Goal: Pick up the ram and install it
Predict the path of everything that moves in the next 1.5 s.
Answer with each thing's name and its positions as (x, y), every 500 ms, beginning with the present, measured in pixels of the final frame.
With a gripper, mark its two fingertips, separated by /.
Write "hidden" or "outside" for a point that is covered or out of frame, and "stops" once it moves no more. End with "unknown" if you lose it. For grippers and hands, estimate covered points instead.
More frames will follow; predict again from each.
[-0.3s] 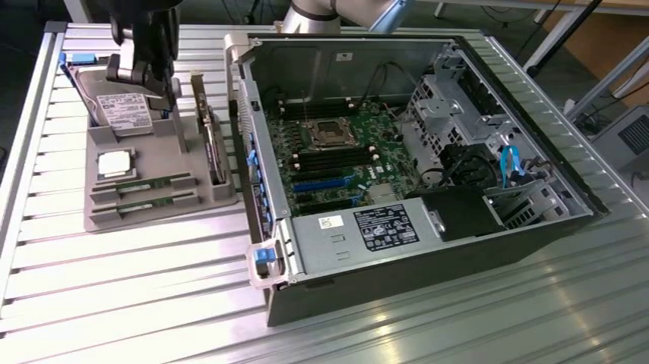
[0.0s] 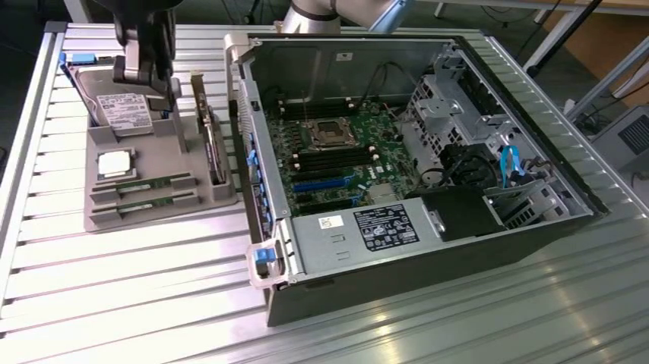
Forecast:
robot gripper: (155, 112)/(171, 107) (160, 113)/(167, 104) (165, 113)/(163, 102) (168, 113)/(158, 102)

